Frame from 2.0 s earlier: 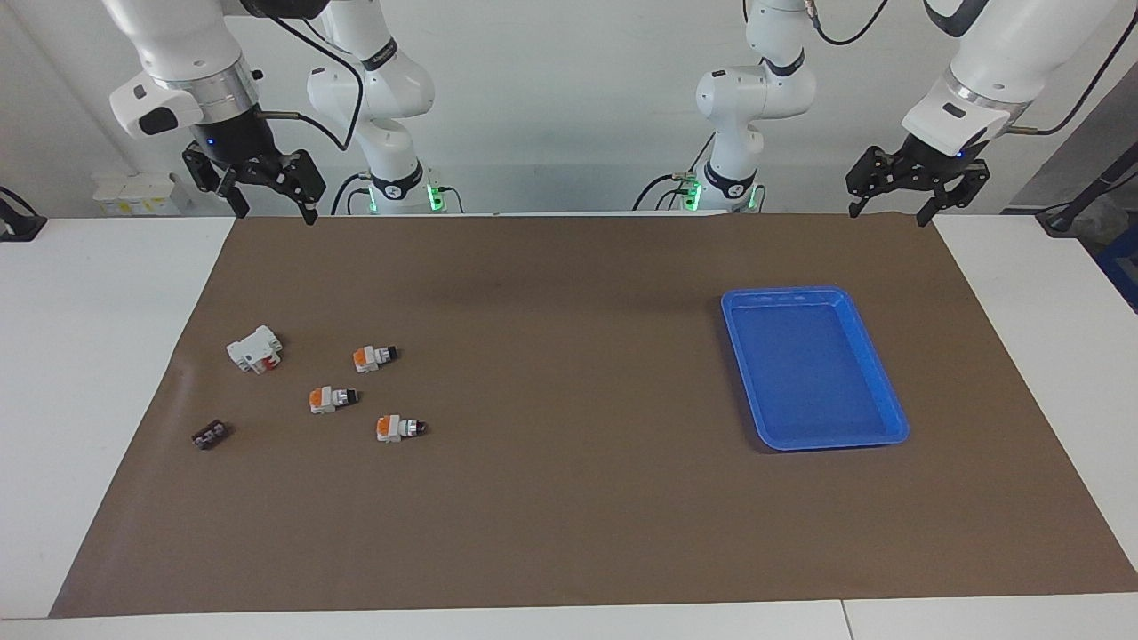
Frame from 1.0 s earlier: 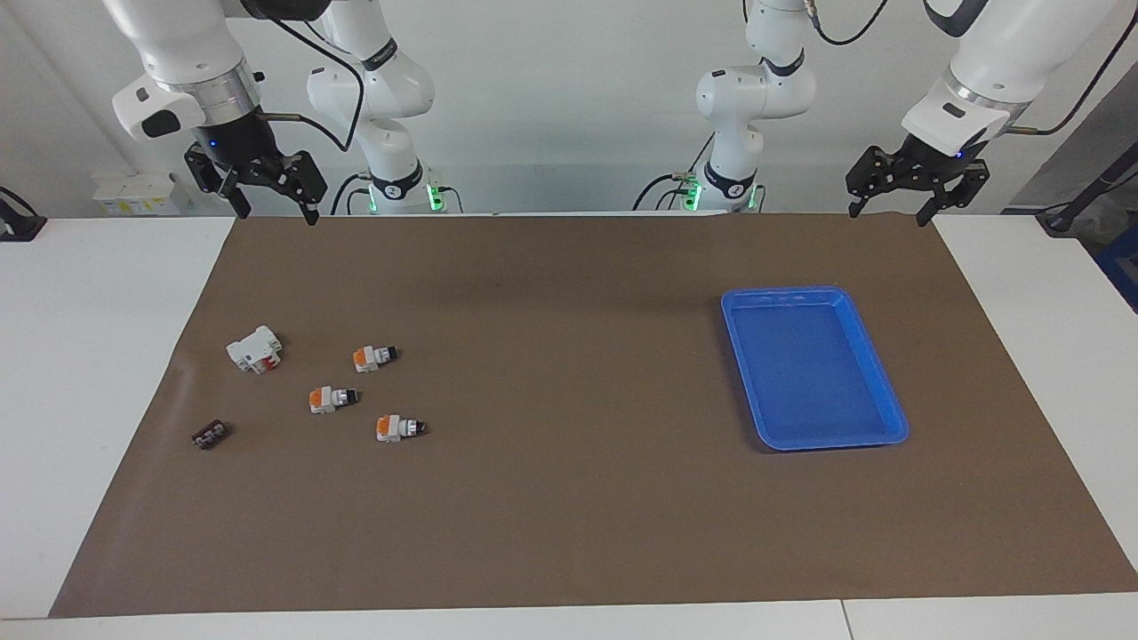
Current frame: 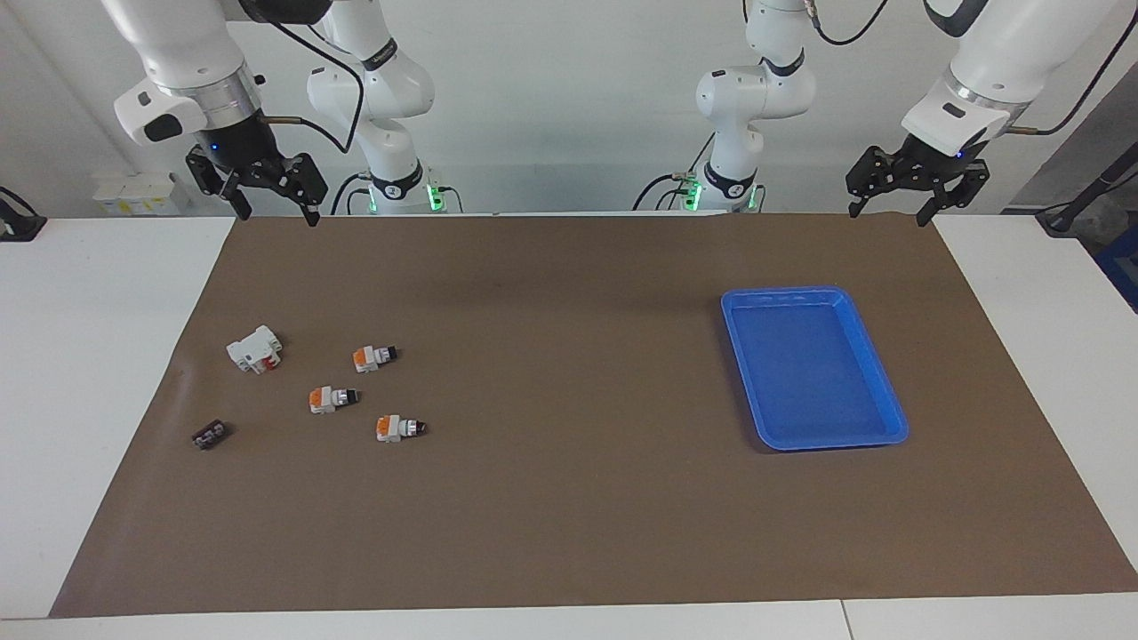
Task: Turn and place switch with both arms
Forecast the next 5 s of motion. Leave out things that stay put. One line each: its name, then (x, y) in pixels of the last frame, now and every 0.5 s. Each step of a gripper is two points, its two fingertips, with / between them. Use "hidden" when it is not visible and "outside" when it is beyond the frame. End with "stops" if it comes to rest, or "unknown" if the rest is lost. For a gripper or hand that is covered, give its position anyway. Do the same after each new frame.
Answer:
robot's right gripper: (249, 216)/(312, 222) (249, 216)/(312, 222) (249, 216)/(312, 222) (250, 219)/(314, 224) (252, 218)/(313, 227) (257, 217)/(316, 228) (259, 216)/(317, 227) (258, 215)/(316, 227) (259, 215)/(316, 226) (261, 215)/(318, 227) (267, 237)/(320, 251)

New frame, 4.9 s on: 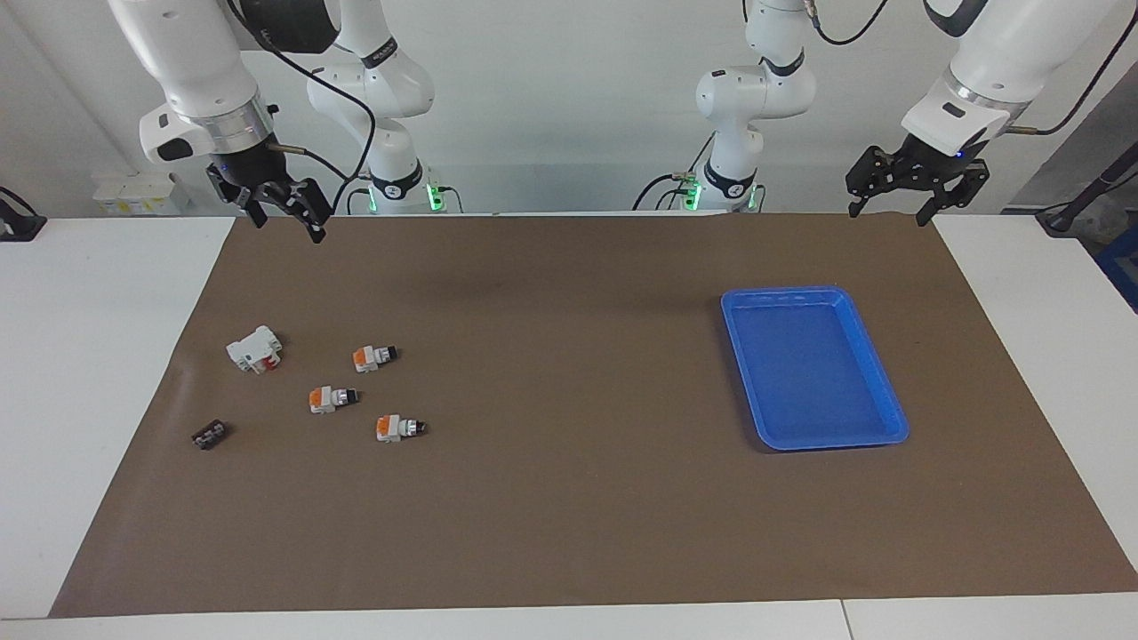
orange and white rotary switch: (400, 427) (400, 427) (400, 427) (400, 427) (400, 427) (400, 427) (400, 427) (401, 428) (417, 423) (474, 390) (562, 328)
robot's left gripper: (857, 212)/(920, 220) (857, 212)/(920, 220) (857, 212)/(920, 220) (857, 212)/(920, 220) (857, 212)/(920, 220) (857, 212)/(920, 220) (857, 212)/(920, 220) (857, 212)/(920, 220) (857, 212)/(920, 220) (851, 214)/(914, 222) (777, 240)/(826, 256)
robot's right gripper: (264, 226)/(318, 240) (308, 277)/(354, 296) (382, 329)/(415, 356) (390, 376)/(394, 414) (391, 394)/(378, 441) (389, 411)/(376, 460) (397, 409)/(391, 457) (397, 418)/(394, 455) (401, 428)/(399, 448) (470, 388)/(469, 410) (555, 333)/(558, 353)

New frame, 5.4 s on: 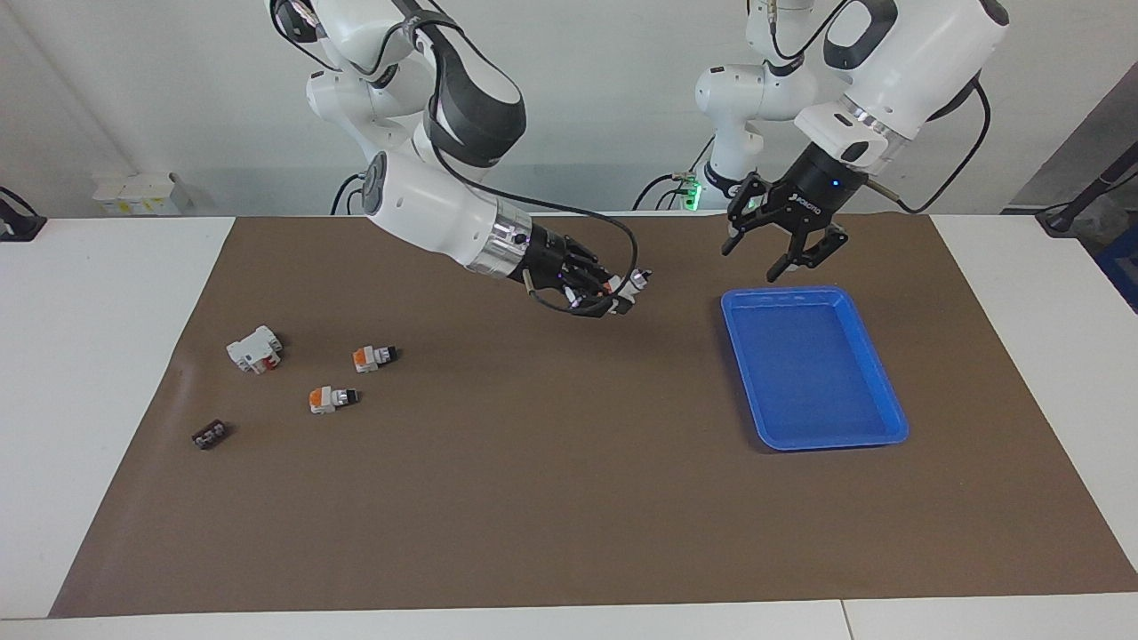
orange and white rotary switch: (628, 286) (661, 279) (666, 277) (665, 277) (666, 273) (664, 265) (661, 263) (655, 265) (647, 268) (645, 267) (634, 257)
robot's left gripper: (733, 253)/(775, 276) (694, 250)/(719, 276) (681, 250)/(701, 276) (683, 260)/(689, 268) (684, 259)/(688, 264) (683, 243)/(686, 245) (677, 243)/(679, 242) (670, 249)/(670, 247) (665, 253)/(665, 250) (665, 253)/(665, 249) (645, 235)/(644, 232)
robot's right gripper: (618, 292)/(624, 310) (662, 279)/(668, 296) (658, 283)/(664, 299) (658, 283)/(664, 299) (659, 281)/(665, 297) (659, 266)/(665, 282) (654, 266)/(661, 282) (647, 271)/(653, 288) (643, 275)/(649, 291) (643, 274)/(649, 291) (622, 258)/(633, 293)

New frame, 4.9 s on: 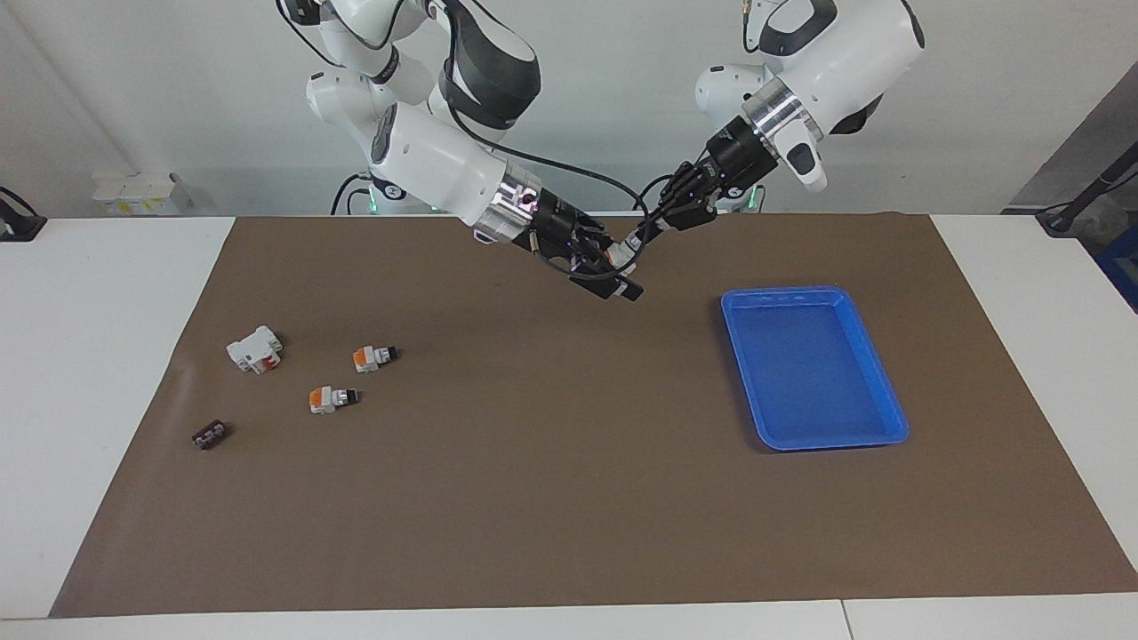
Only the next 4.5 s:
orange and white rotary switch: (626, 251) (672, 284) (736, 279) (779, 293) (782, 319) (778, 333) stops
robot's left gripper: (646, 236)/(646, 233) (686, 264)/(687, 261) (753, 267)/(757, 266) (796, 270)/(800, 270) (793, 306)/(798, 306) (786, 307)/(830, 313) (832, 275)/(895, 283) (855, 230)/(921, 239) (846, 201)/(912, 208) (851, 200)/(915, 205)
robot's right gripper: (628, 261)/(638, 293) (585, 267)/(594, 297) (484, 292)/(517, 311) (377, 287)/(433, 298) (261, 253)/(323, 261) (234, 207)/(298, 215) (240, 217)/(303, 223) stops

